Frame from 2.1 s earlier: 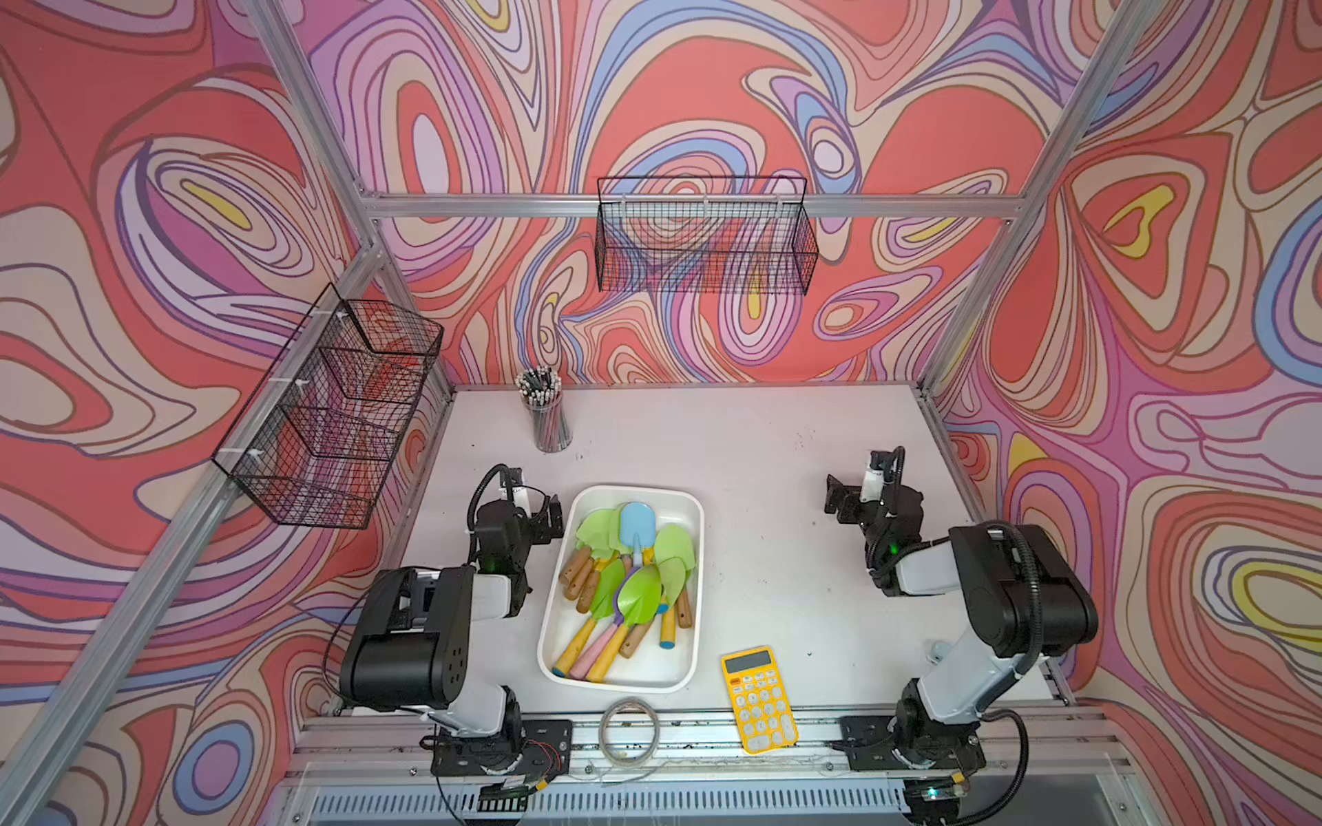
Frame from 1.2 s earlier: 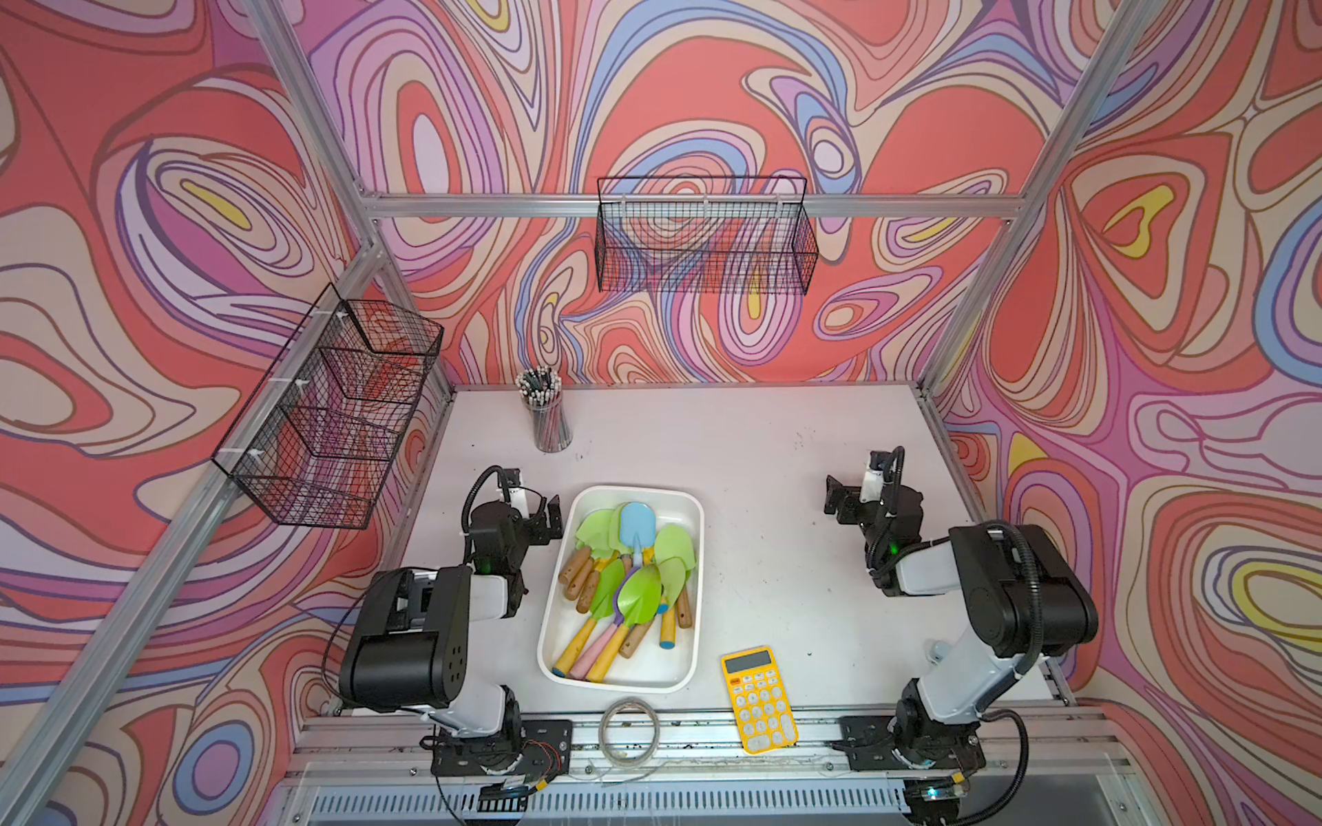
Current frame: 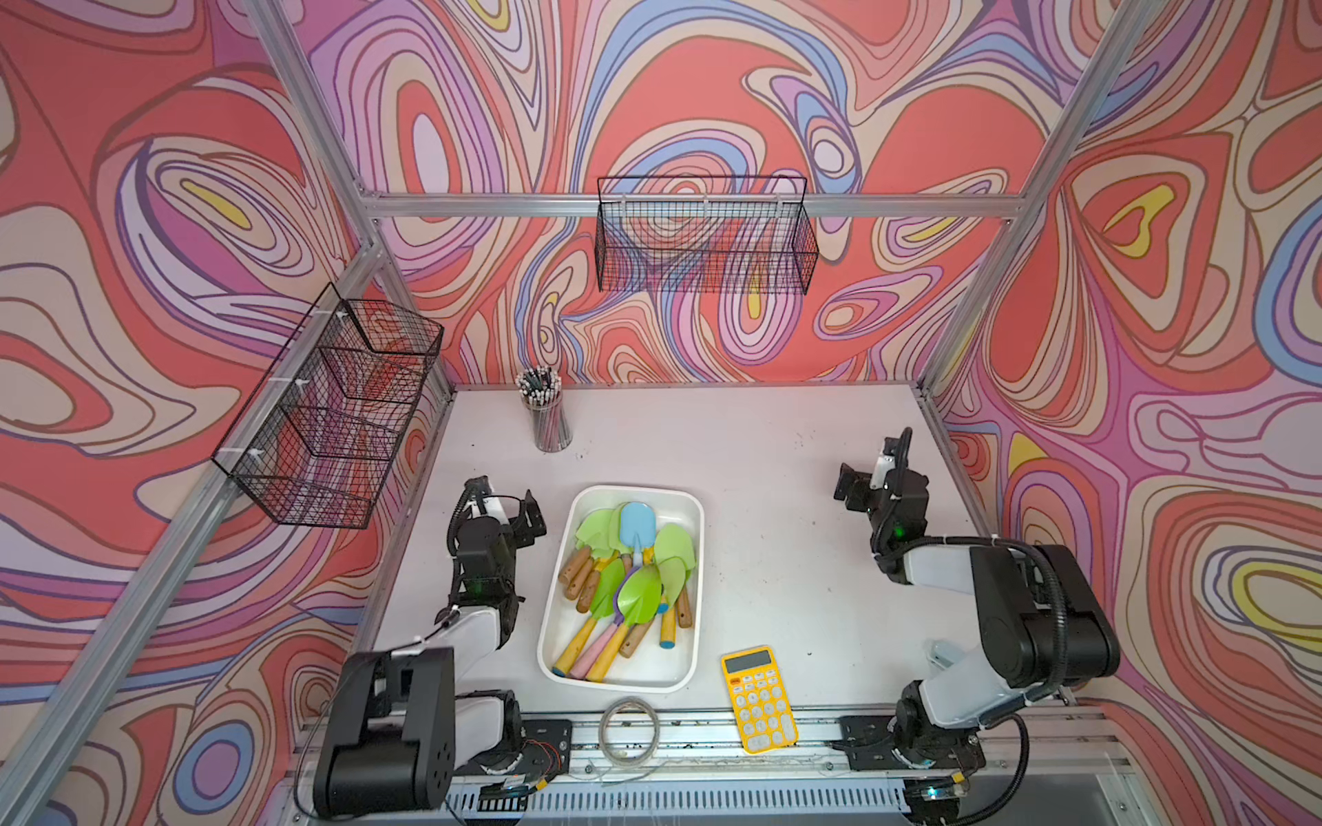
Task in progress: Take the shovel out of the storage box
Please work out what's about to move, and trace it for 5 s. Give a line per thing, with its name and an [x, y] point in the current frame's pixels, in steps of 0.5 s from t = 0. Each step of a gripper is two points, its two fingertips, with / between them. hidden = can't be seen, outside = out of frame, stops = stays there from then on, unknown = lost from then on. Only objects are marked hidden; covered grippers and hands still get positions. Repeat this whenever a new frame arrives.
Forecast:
green shovel with yellow handle: [626, 619] [626, 619] [626, 619] [626, 619] [626, 619] [626, 619] [626, 619] [626, 621] [625, 619] [619, 565] [635, 484]
robot's left gripper: [479, 505]/[531, 494] [489, 470]/[538, 449] [577, 529]/[616, 526] [589, 619]/[612, 621] [606, 626]/[623, 628] [614, 625]/[632, 628] [613, 635]/[632, 638] [614, 640]/[628, 643] [620, 639]/[626, 640] [611, 593]/[621, 593] [647, 494]/[655, 492]
robot's right gripper: [842, 468]/[889, 474] [846, 422]/[892, 443] [779, 462]/[824, 471] [760, 509]/[798, 512] [760, 514]/[797, 517] [761, 515]/[797, 519] [761, 521]/[796, 525] [761, 524]/[796, 528] [761, 524]/[795, 528] [757, 518]/[790, 522] [709, 491]/[726, 493]

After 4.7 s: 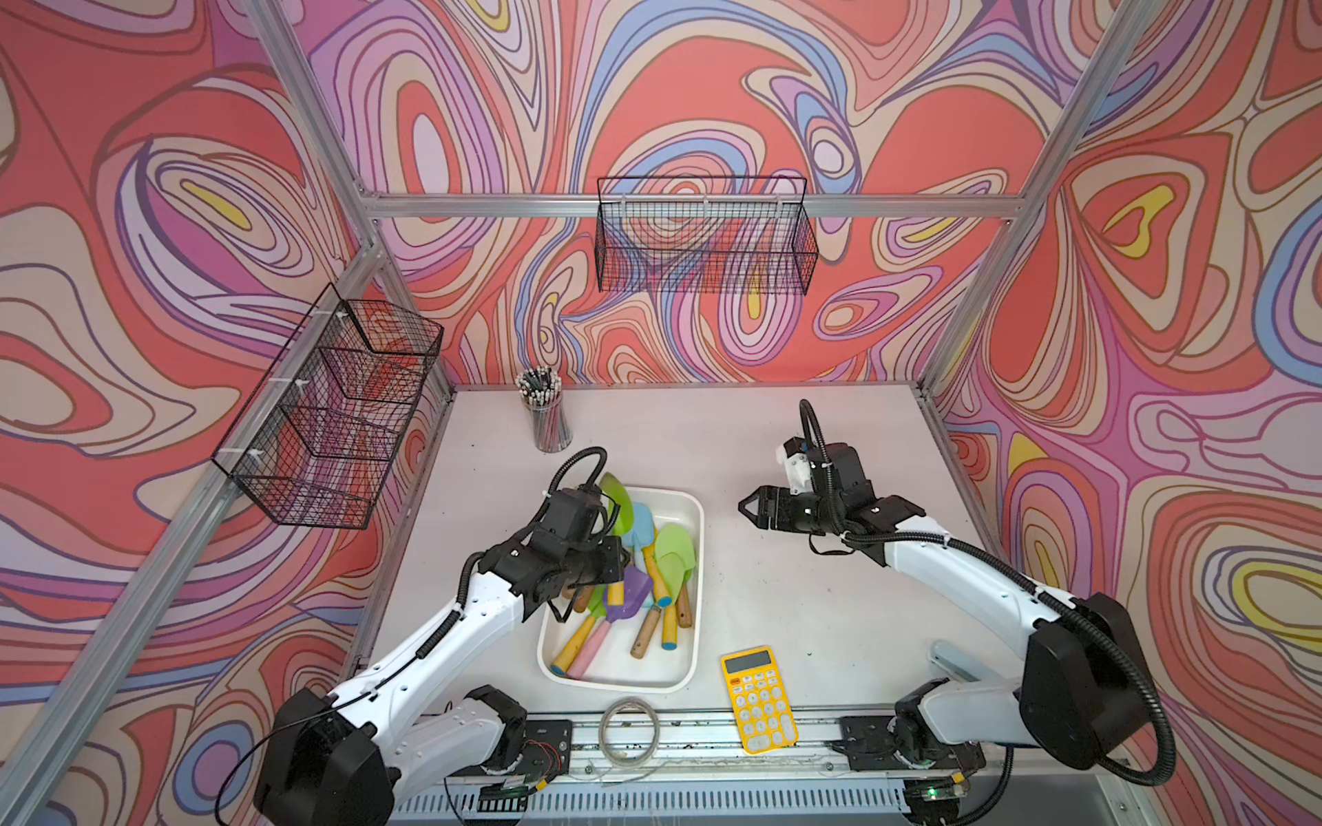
green shovel with yellow handle: [616, 531] [649, 452] [664, 445] [670, 446] [673, 448] [676, 442] [686, 434] stops
robot's left gripper: [618, 560]/[627, 559] [661, 479]/[668, 477] [683, 465]/[688, 462] [691, 470]/[694, 468] [691, 473]/[697, 467] [622, 483]/[648, 476] [595, 574]/[628, 573] [581, 601]/[615, 599] [578, 605]/[613, 602] stops
robot's right gripper: [740, 507]/[770, 511] [693, 496]/[705, 496] [675, 498]/[675, 496] [673, 495]/[669, 495] [671, 496]/[669, 497] [667, 455]/[671, 456] [691, 450]/[700, 450] stops

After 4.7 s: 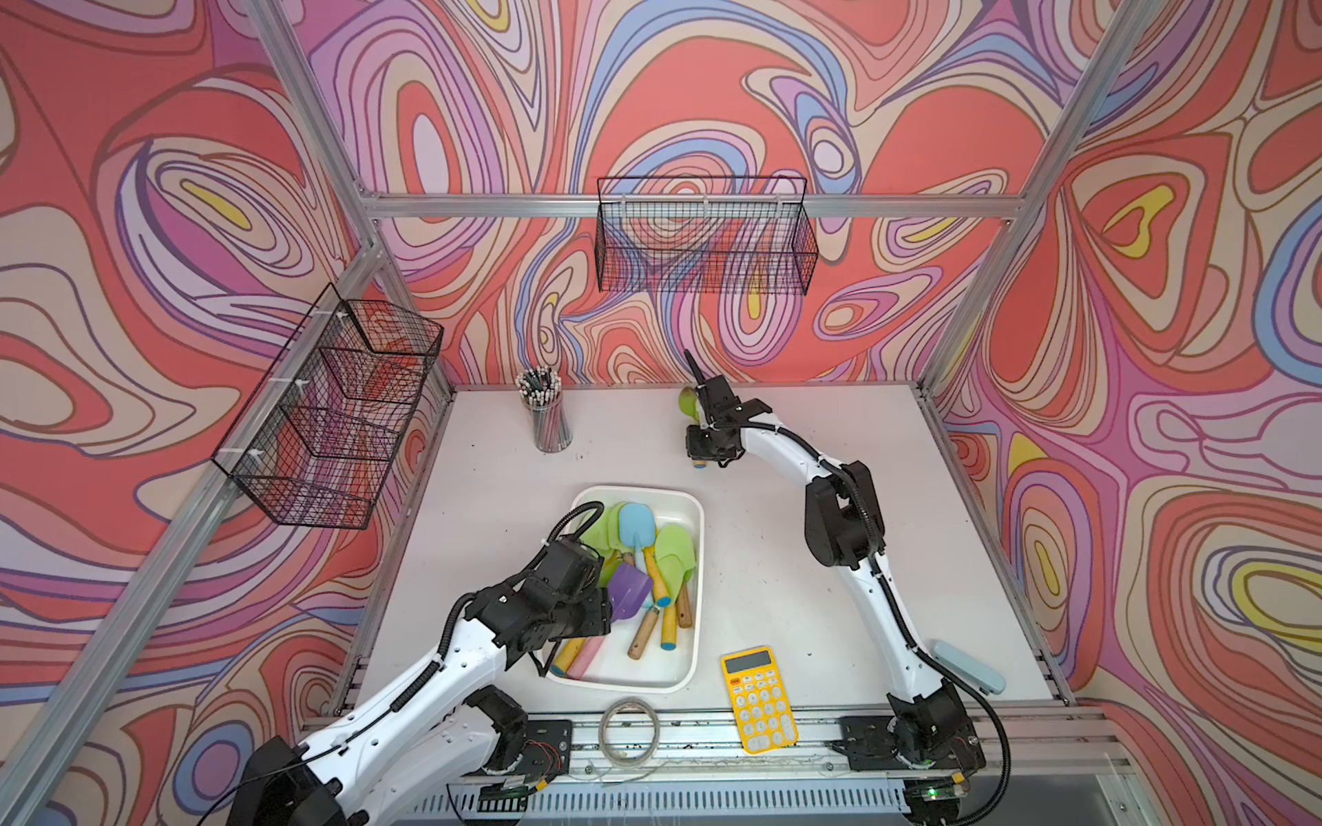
purple shovel with pink handle: [611, 615] [611, 615] [611, 615] [611, 616] [607, 617] [617, 587] [638, 505] [662, 465] [665, 456] stops
robot's left gripper: [576, 613]/[611, 610] [576, 615]/[610, 612] [582, 636]/[613, 637] [584, 648]/[607, 650] [590, 656]/[605, 657] [610, 623]/[622, 623] [643, 548]/[652, 547] [680, 507]/[686, 504] [684, 500]/[688, 498] stops
robot's right gripper: [691, 453]/[700, 453] [684, 455]/[695, 455] [697, 437]/[713, 438] [708, 446]/[724, 446] [711, 454]/[728, 454] [719, 450]/[736, 450] [698, 467]/[713, 467] [685, 469]/[689, 470] [682, 457]/[681, 459] [669, 465]/[667, 467] [665, 460]/[663, 462]

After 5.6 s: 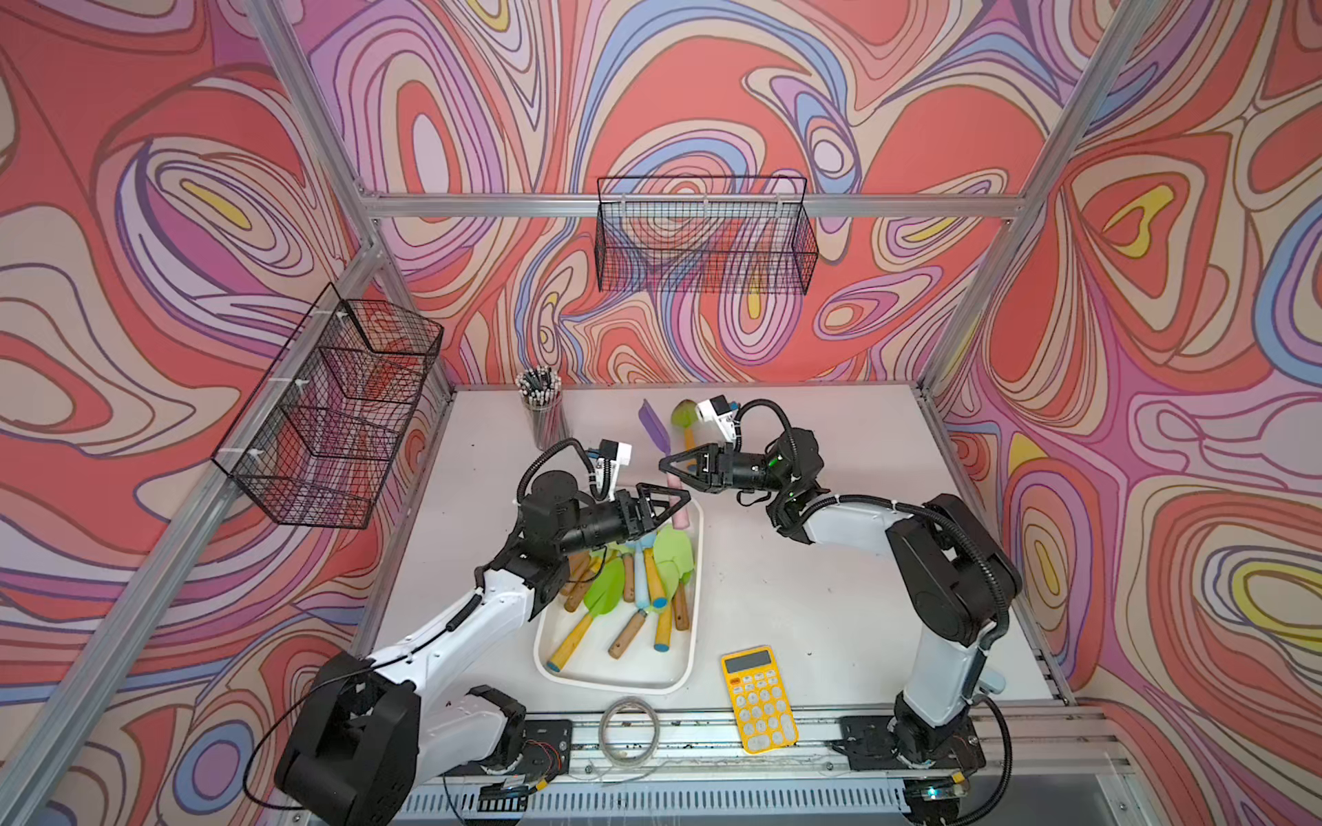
purple shovel with pink handle: [665, 454] [684, 421] [701, 444] [717, 443] [726, 440] stops
robot's left gripper: [674, 507]/[689, 498] [622, 538]/[650, 533] [611, 579]/[640, 580] [612, 579]/[641, 580] [615, 577]/[643, 578] [617, 574]/[647, 574] [630, 578]/[652, 579] [633, 588]/[651, 589] [637, 590]/[656, 592] [637, 597]/[657, 599] [638, 598]/[647, 599]
robot's right gripper: [662, 464]/[661, 465] [676, 426]/[680, 428] [701, 450]/[707, 451] [717, 449]/[723, 449] [724, 441]/[730, 442] [717, 439]/[730, 440] [732, 442]/[749, 444] [741, 439]/[758, 442] [744, 456]/[761, 458] stops

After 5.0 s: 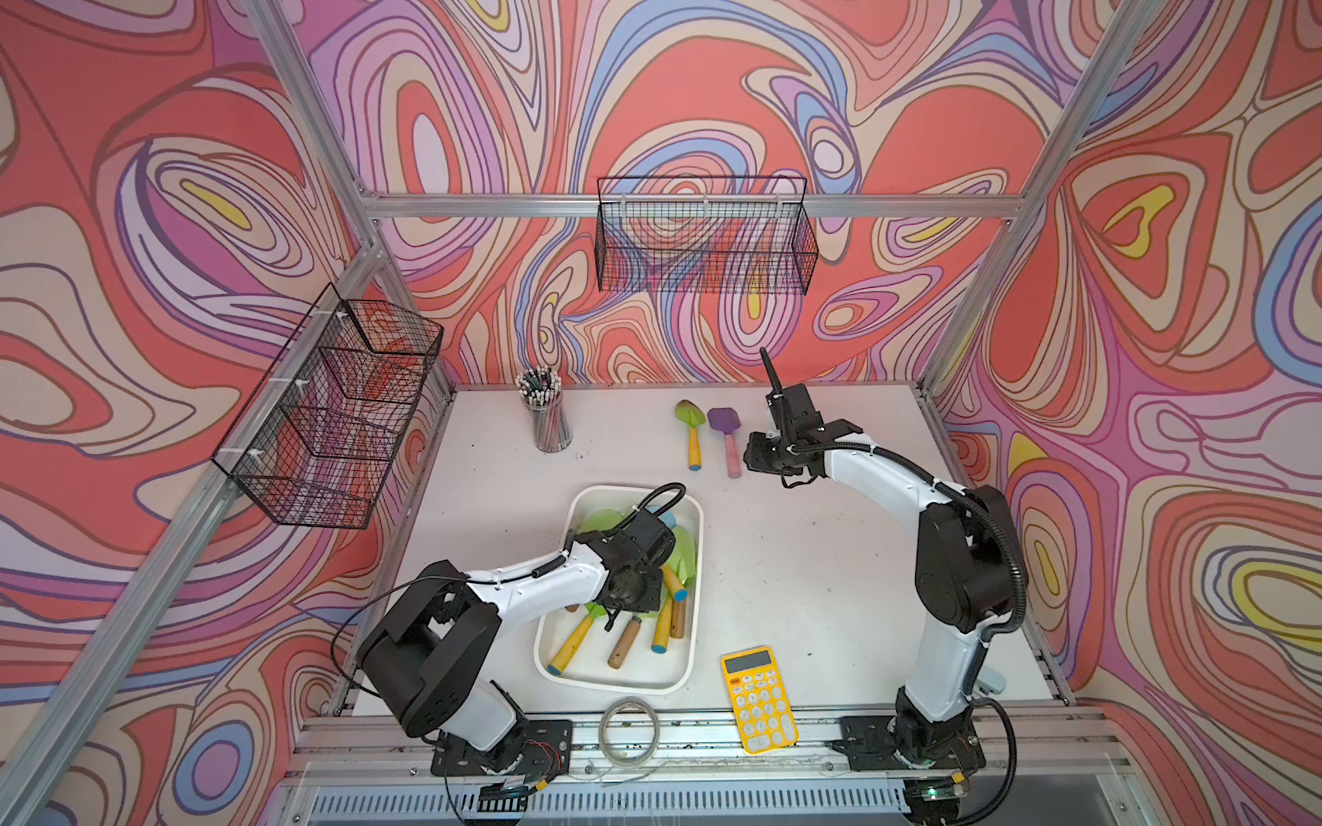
light blue shovel: hidden [648, 527] [652, 492] [659, 464] [662, 446] [668, 444] [673, 444] [677, 435] [706, 430] [747, 450] [760, 446]
robot's left gripper: [638, 598]/[647, 599] [626, 575]/[638, 574] [653, 548]/[662, 546] [674, 519]/[679, 517] [681, 503]/[684, 501] [690, 501]/[692, 499] [695, 502]/[697, 500] [655, 523]/[677, 519] [629, 559]/[663, 555] stops
robot's right gripper: [745, 457]/[762, 460] [738, 458]/[754, 460] [701, 457]/[713, 460] [684, 456]/[686, 459] [680, 449]/[676, 452] [667, 455]/[660, 458] [664, 451]/[661, 452] [662, 446]/[661, 448] [696, 430]/[701, 431] [748, 456]/[754, 457] [756, 452]/[762, 452]

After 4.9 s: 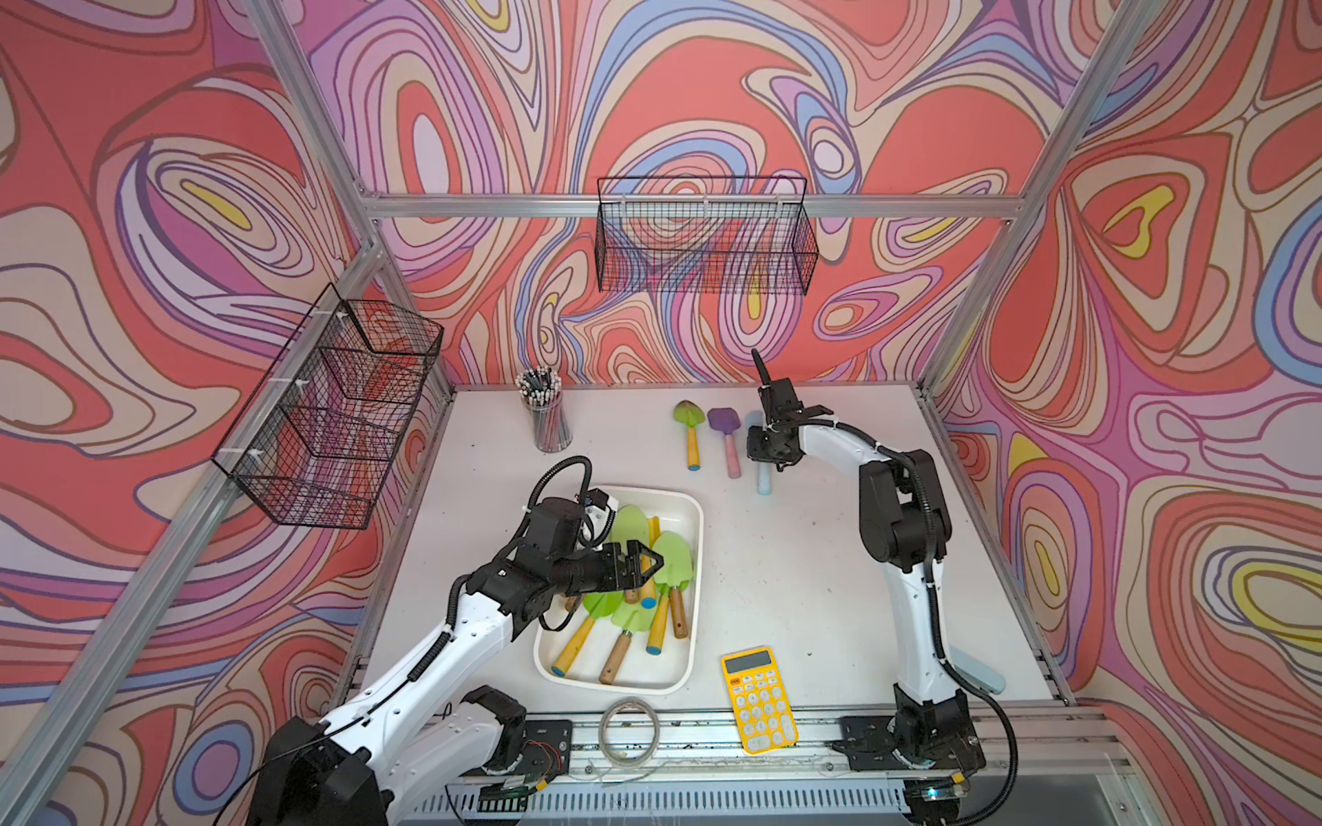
pale green shovel with wooden handle: [630, 547] [630, 547] [630, 547] [630, 547] [630, 547] hidden [630, 547] [630, 547] [630, 547] [628, 534] [624, 514]
robot's left gripper: [627, 567]/[662, 562] [626, 570]/[661, 564] [624, 573]/[660, 568] [631, 578]/[667, 578] [625, 580]/[657, 583] [619, 583]/[639, 584] [623, 590]/[643, 593] [624, 588]/[641, 591] [626, 591]/[641, 594] [624, 583]/[634, 585] [628, 552]/[638, 552]
robot's right gripper: [757, 452]/[764, 453] [753, 439]/[763, 440] [753, 426]/[765, 427] [763, 432]/[780, 434] [774, 438]/[791, 441] [763, 453]/[779, 455] [763, 460]/[779, 462] [763, 463]/[778, 466] [762, 462]/[777, 465] [762, 455]/[777, 458] [739, 457]/[751, 461]

